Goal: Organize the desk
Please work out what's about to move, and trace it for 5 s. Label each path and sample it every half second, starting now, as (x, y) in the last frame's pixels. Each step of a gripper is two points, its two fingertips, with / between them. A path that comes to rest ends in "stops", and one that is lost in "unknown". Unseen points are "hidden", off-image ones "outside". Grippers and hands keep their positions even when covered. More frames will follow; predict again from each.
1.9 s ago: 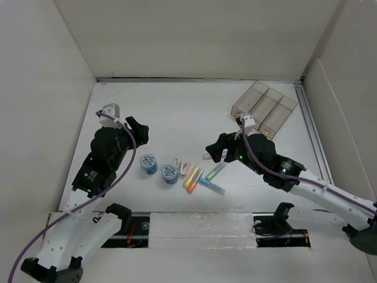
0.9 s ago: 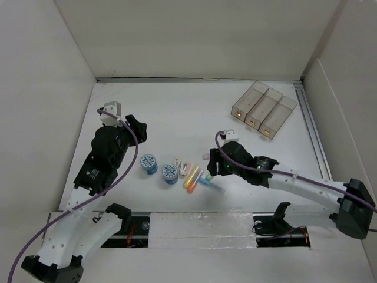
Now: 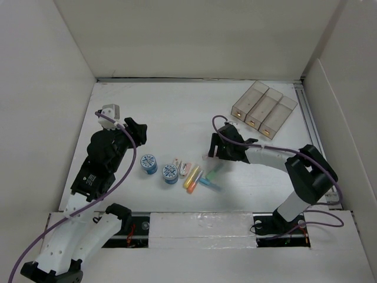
pink highlighter: (216, 156) (213, 149) (218, 137) (240, 105) (251, 95) (247, 106) stops
green highlighter: (216, 170) (216, 170) (216, 170) (216, 170) (216, 170) (216, 170) (216, 170) (216, 170) (216, 170) (218, 169) (217, 153)
robot's right gripper: (209, 153)/(223, 156) (207, 143)/(217, 144) (211, 142)/(214, 143) (231, 105)/(235, 107) (250, 89)/(253, 91) (249, 90)/(260, 98) (211, 143)/(215, 143) (211, 174)/(223, 175) (212, 167)/(221, 168) (217, 161)/(223, 161) (216, 147)/(220, 148)

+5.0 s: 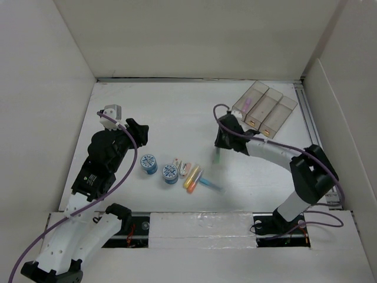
green highlighter: (217, 152) (248, 102) (246, 103) stops
blue highlighter: (212, 186) (212, 186) (212, 186) (212, 186) (212, 185) (215, 172) (231, 136) (252, 96) (246, 104) stops
robot's right gripper: (217, 142)/(221, 143) (256, 84)/(259, 87) (250, 90)/(261, 98) (199, 158)/(212, 155) (206, 189)/(221, 184) (216, 189)/(217, 189) (225, 130)/(226, 130) (248, 100)/(249, 101) (248, 97)/(252, 99) (192, 160)/(203, 159) (193, 183)/(203, 182)

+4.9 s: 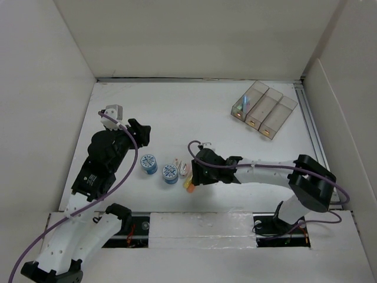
orange highlighter: (195, 182) (198, 177) (204, 173) (236, 114) (249, 105) stops
yellow highlighter: (191, 176) (190, 176) (190, 176) (190, 176) (190, 176) (190, 176) (190, 176) (190, 174) (204, 165) (230, 130) (251, 102)
robot's left gripper: (135, 127)/(149, 126) (135, 127)/(149, 126) (136, 127)/(149, 126) (138, 127)/(151, 127) (143, 128)/(157, 129) (145, 128)/(149, 128) (143, 127)/(149, 127) (142, 127)/(149, 127) (142, 127)/(149, 127) (146, 128)/(154, 128) (145, 128)/(156, 128)
robot's right gripper: (192, 182)/(203, 180) (194, 178)/(201, 177) (204, 172)/(205, 172) (235, 109)/(236, 110) (249, 95)/(254, 99) (219, 115)/(219, 115) (190, 176)/(204, 174) (185, 177)/(200, 174) (199, 175)/(202, 174) (233, 115)/(237, 117) (246, 97)/(256, 103)

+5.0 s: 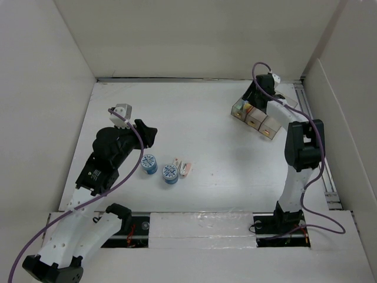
blue jar with patterned lid: (170, 174) (170, 174) (170, 174) (170, 174) (227, 114) (269, 103) (271, 100) (269, 101) stops
robot's left gripper: (145, 128)/(156, 128) (142, 127)/(154, 127) (138, 127)/(150, 126) (134, 126)/(147, 125) (135, 126)/(148, 126) (137, 127)/(149, 126) (137, 127)/(150, 127) (137, 127)/(150, 126) (137, 126)/(149, 126) (129, 126)/(136, 125) (115, 127)/(129, 124)
robot's right gripper: (246, 97)/(256, 103) (204, 129)/(206, 129) (170, 179)/(185, 167) (163, 174)/(174, 166) (212, 105)/(226, 106) (271, 94)/(282, 102) (273, 87)/(283, 95) (270, 91)/(281, 98) (267, 80)/(268, 81) (166, 144)/(178, 136) (144, 168)/(155, 154)

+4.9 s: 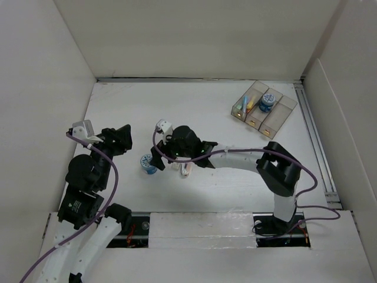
blue jar with patterned lid: (149, 164) (150, 162) (182, 128) (235, 105) (261, 110) (260, 115) hidden (259, 114) stops
pink and white mini stapler: (186, 169) (186, 169) (186, 169) (186, 169) (186, 169) (186, 169) (186, 169) (186, 169) hidden hidden (274, 121)
robot's left gripper: (114, 127)/(129, 124) (115, 127)/(129, 124) (115, 127)/(130, 124) (121, 127)/(135, 125) stops
robot's right gripper: (149, 164)/(160, 150) (141, 171)/(151, 158) (159, 150)/(169, 142) (248, 91)/(259, 96) (260, 101)/(271, 108) (255, 104)/(270, 113) (207, 123)/(211, 123) (177, 172)/(192, 166) (190, 164)/(195, 163) (266, 113)/(271, 116) (282, 120)/(285, 124)

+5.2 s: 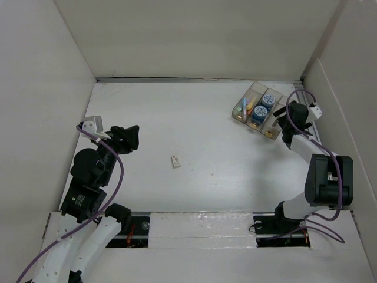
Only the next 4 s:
small white staple box: (176, 162) (176, 162) hidden hidden hidden hidden (283, 109) stops
robot's left gripper: (123, 127)/(137, 125) (125, 126)/(136, 125) (126, 126)/(135, 125) (125, 126)/(135, 125) (126, 126)/(139, 125) (131, 126)/(145, 125) stops
robot's right gripper: (280, 111)/(289, 124) (236, 113)/(236, 113) (176, 165)/(190, 161) (173, 161)/(176, 160) (245, 111)/(250, 114) (282, 113)/(285, 117) (278, 100)/(286, 113) (242, 89)/(255, 89) (197, 156)/(209, 146)

